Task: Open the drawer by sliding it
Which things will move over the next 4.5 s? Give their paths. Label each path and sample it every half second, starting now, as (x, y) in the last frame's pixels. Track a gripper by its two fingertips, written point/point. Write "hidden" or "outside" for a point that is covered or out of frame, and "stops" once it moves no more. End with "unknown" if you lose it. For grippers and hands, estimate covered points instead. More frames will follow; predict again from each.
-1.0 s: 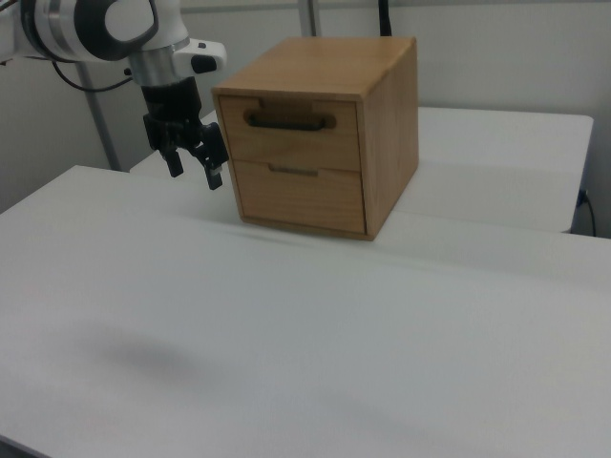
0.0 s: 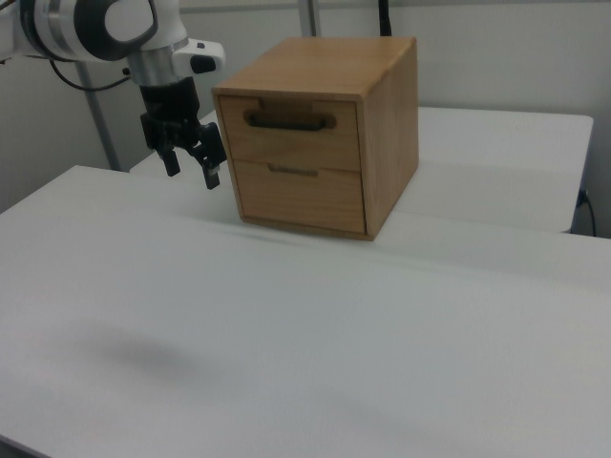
wooden drawer with black handle: (291, 132) (291, 132) (291, 132) (291, 132) (291, 132) (291, 132) (285, 139) (272, 154) (263, 164) (257, 168)
gripper: (214, 187)/(178, 175) (219, 186)/(204, 161) (260, 177)/(264, 142) (272, 151)/(276, 114) (273, 139)/(274, 112) (277, 131)/(277, 123) (276, 132)/(276, 124) (252, 153)/(253, 145) (218, 181)/(219, 173) (201, 194)/(202, 178)

